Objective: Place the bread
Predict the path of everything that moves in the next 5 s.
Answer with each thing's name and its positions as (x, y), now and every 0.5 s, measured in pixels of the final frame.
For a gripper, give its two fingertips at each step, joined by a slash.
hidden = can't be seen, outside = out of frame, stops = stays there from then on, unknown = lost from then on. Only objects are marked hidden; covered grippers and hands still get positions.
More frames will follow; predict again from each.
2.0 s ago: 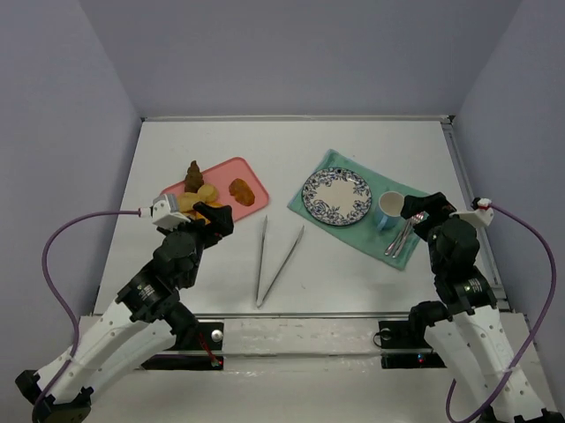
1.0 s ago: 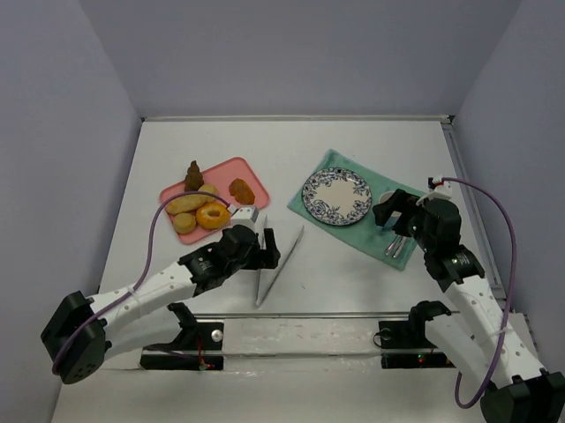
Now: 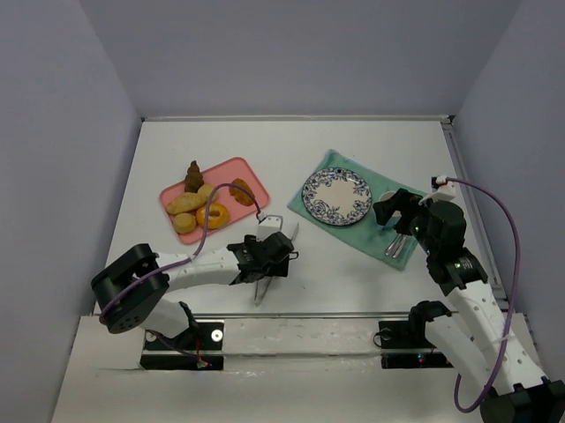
metal tongs: (272, 261) (271, 262) (251, 217) (237, 199) (242, 196) (244, 199) (254, 196) (311, 192) (329, 198) (297, 179) (198, 187)
orange-brown flat bread: (242, 191) (242, 191) (242, 191) hidden hidden hidden hidden (335, 177) (343, 189) stops
robot's left gripper: (259, 262)/(282, 266) (267, 265)/(278, 267) (245, 224)/(260, 223) (230, 207)/(247, 204) (232, 206)/(251, 203) (237, 208)/(251, 206) (240, 202)/(250, 200) (309, 192)/(319, 193) (320, 197)/(337, 200) (285, 181)/(305, 183) (194, 193)/(211, 187)
robot's right gripper: (374, 204)/(400, 209) (377, 201)/(403, 207) (377, 201)/(403, 207) (376, 201)/(402, 207) (375, 201)/(401, 207) (376, 200)/(402, 207) (376, 201)/(402, 207) (377, 200)/(403, 207) (379, 199)/(405, 206) (375, 201)/(401, 207) (362, 205)/(386, 207)

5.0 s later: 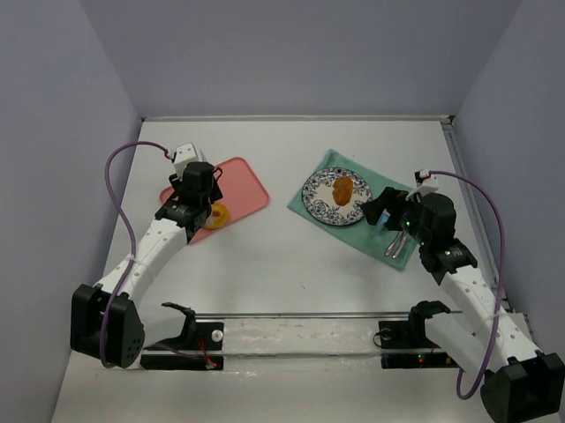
metal tongs: (196, 187) (198, 191) (199, 187) (211, 175) (252, 186) (299, 202) (312, 198) (310, 187) (277, 210) (266, 233) (263, 252)
dark brown croissant: hidden hidden hidden (222, 146) (267, 163) (323, 184) (333, 187) (325, 193) stops
robot's left gripper: (194, 193)/(211, 187) (189, 203)/(209, 198) (194, 195)/(205, 192) (200, 187)/(211, 184) (266, 183)/(275, 184) (302, 209)/(308, 211) (306, 199)/(316, 202) (308, 190)/(319, 193) (274, 203)/(283, 204) (251, 245)/(270, 245) (241, 242)/(269, 241)
robot's right gripper: (362, 205)/(386, 207) (362, 203)/(387, 205) (366, 200)/(391, 202) (370, 199)/(396, 201) (372, 198)/(398, 201) (373, 198)/(399, 201) (375, 198)/(401, 202) stops

